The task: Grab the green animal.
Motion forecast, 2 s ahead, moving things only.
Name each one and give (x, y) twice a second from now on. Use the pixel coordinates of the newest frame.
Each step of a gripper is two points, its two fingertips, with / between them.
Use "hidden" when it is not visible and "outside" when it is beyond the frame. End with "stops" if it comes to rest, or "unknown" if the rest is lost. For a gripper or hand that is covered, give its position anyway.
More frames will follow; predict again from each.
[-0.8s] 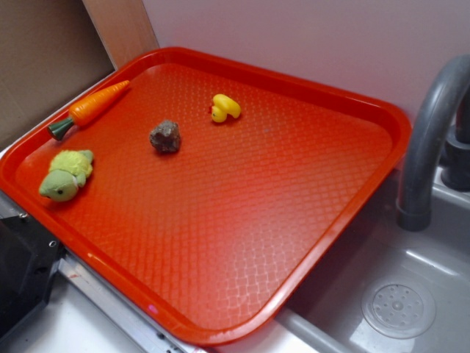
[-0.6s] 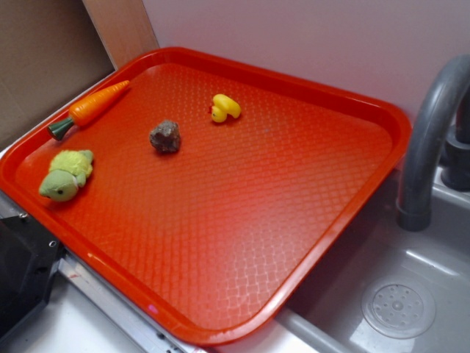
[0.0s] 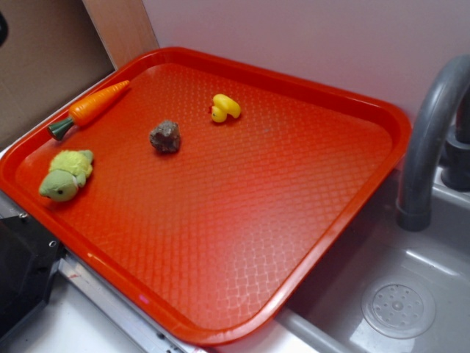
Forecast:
green plush turtle: (67, 175) (66, 175) (64, 172) (61, 170) (59, 168)
robot's right gripper: outside outside/(37, 93) (41, 154)/(87, 162) (53, 165)/(96, 177) (53, 153)/(86, 162)

